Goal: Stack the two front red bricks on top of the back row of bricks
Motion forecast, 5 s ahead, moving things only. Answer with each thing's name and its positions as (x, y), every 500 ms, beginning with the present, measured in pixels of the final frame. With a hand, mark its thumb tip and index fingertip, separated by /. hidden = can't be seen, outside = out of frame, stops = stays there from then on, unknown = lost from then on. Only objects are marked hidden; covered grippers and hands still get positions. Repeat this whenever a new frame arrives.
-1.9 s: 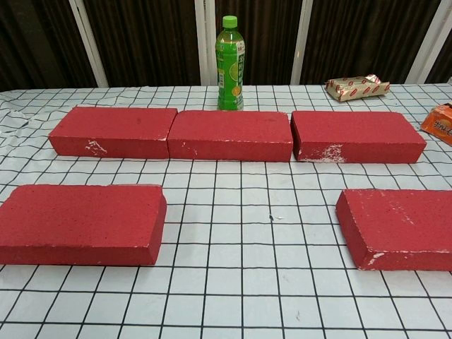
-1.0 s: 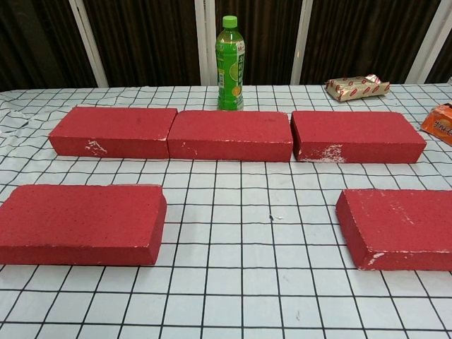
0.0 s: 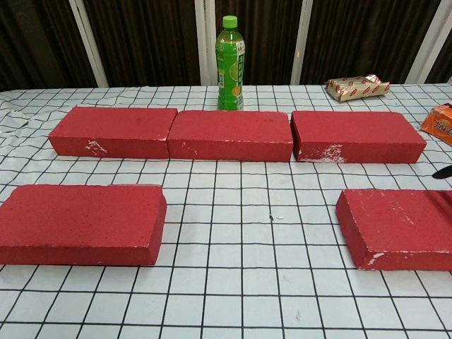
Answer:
red brick with chipped edges: (432, 229) (432, 229) (432, 229) (432, 231) (424, 195) (383, 125) (314, 91) (293, 115) (286, 114) (282, 112) (282, 114)
right robot hand: (451, 251)/(434, 177) (451, 259)/(407, 183) (448, 263)/(390, 186) (443, 262)/(384, 191) (432, 224)/(377, 155) (380, 143)/(339, 89) (302, 102)/(279, 63) (283, 124)/(262, 90) (277, 124)/(256, 89) (273, 123)/(253, 88) (273, 124)/(253, 90)

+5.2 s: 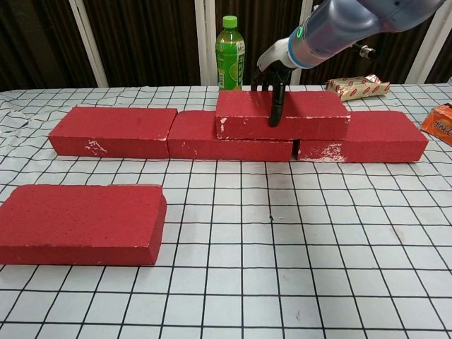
left robot hand: outside outside outside outside outside outside outside (3, 215)/(22, 136) (26, 241)/(86, 162) (49, 251)/(107, 177) (49, 254)/(108, 181)
right robot hand: (273, 126)/(254, 91) (277, 127)/(255, 91) (278, 125)/(255, 88) (300, 98)/(279, 58) (420, 65)/(417, 18) outside outside outside outside outside outside

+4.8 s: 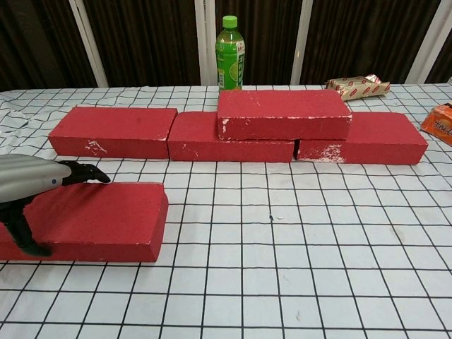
plain red brick: (75, 222) (75, 221) (75, 204) (76, 127) (89, 66) (125, 80) (153, 102) (150, 105) (153, 107) (155, 110) (156, 112)
left robot hand: (49, 254)/(108, 181) (50, 254)/(107, 180) (51, 236)/(106, 164) (52, 154)/(105, 90) (71, 88)/(114, 34) (110, 97)/(145, 52) (136, 117)/(170, 77) (135, 120)/(170, 79) (138, 123)/(172, 83) (140, 126)/(174, 86) (141, 128)/(175, 88)

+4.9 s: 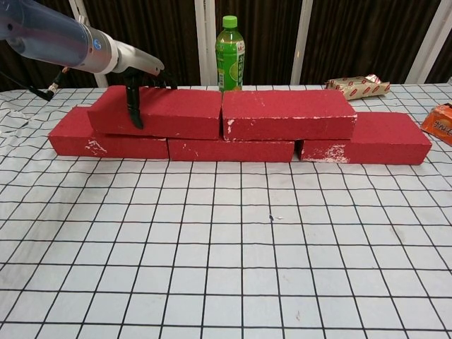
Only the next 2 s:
left robot hand: (141, 128)/(175, 88) (142, 127)/(176, 88) (140, 127)/(176, 88) (138, 121)/(174, 78) (97, 107)/(137, 48)

